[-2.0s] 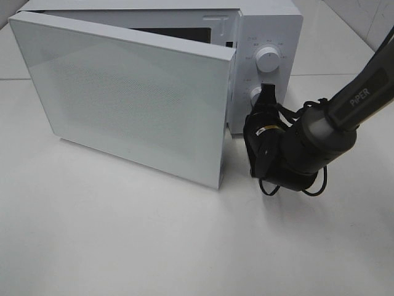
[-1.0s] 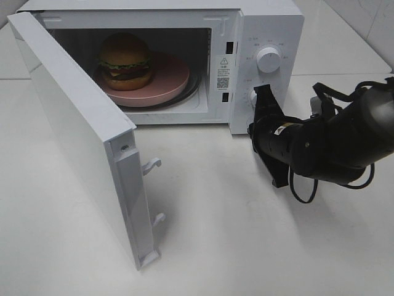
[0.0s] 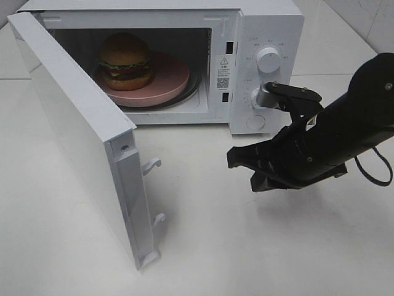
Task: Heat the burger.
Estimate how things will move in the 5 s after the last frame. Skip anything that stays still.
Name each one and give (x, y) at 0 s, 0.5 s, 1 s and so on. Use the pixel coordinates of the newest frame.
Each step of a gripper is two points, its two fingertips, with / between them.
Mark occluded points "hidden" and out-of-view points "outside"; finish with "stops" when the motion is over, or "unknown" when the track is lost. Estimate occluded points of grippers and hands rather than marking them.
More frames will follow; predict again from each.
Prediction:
burger: (126, 62) (126, 62) (126, 62) (126, 62) (126, 62) (126, 62) (126, 62) (126, 62) (126, 62) (129, 61) (135, 60)
right gripper: (254, 180)/(256, 184) (283, 175)/(283, 186) (284, 142)/(280, 169) (269, 136)/(268, 166) (236, 121)/(238, 153) (207, 103)/(210, 135) (188, 94)/(191, 124) (176, 91)/(179, 121) (165, 89)/(168, 119) (163, 90)/(165, 113) (163, 94)/(164, 107)

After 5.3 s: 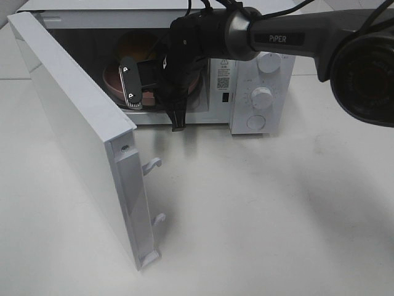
pink plate: (151, 78) (154, 85) (155, 93) (159, 99) (172, 108) (195, 124) (221, 137) (265, 144) (331, 148) (384, 151) (393, 173)
burger: (139, 59) (141, 66) (140, 73) (138, 79) (150, 88) (176, 103) (203, 111) (245, 113) (317, 114) (382, 120) hidden
right gripper: (163, 96)/(164, 104) (168, 103)/(169, 110) (174, 108)/(176, 114) (188, 110)/(190, 116) (210, 116)/(213, 123) (242, 135)/(245, 142) (277, 150)/(280, 157) (327, 160)/(329, 167) (386, 168)/(386, 176) (393, 175)/(393, 182) (393, 200)/(393, 207)

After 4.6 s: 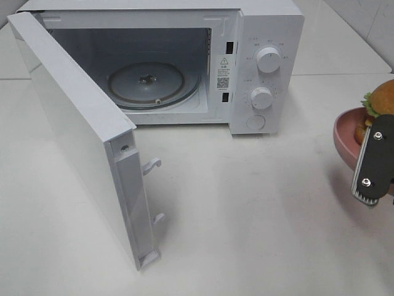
pink plate: (393, 151) (393, 179) (393, 197) (393, 208) stops
right gripper: (393, 176)/(393, 183) (393, 207)/(393, 213) (393, 215)/(393, 222) (387, 222)/(388, 229) (379, 226)/(372, 234) (383, 213)/(359, 228) (385, 225)/(357, 234) outside outside outside outside

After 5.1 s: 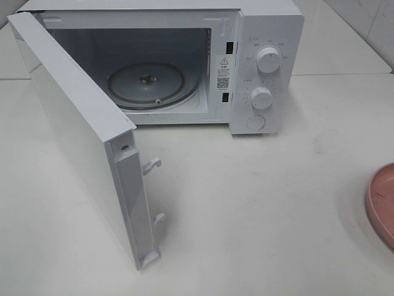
white microwave door: (84, 126) (84, 126) (84, 126) (84, 126) (84, 126) (84, 126) (84, 126) (84, 126) (95, 118) (121, 96) (132, 82)
left gripper: outside outside outside outside outside outside outside outside outside (106, 83)/(110, 86) (133, 72)/(137, 74)

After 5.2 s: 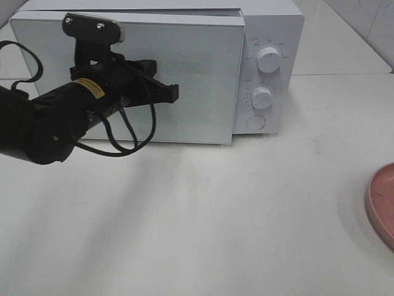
left gripper: (151, 64)/(155, 66) (193, 64)/(197, 65) (201, 64)/(205, 66) (197, 96)/(202, 98) (174, 165)/(179, 167) (92, 179)/(97, 181) (29, 165)/(34, 166) outside outside outside outside

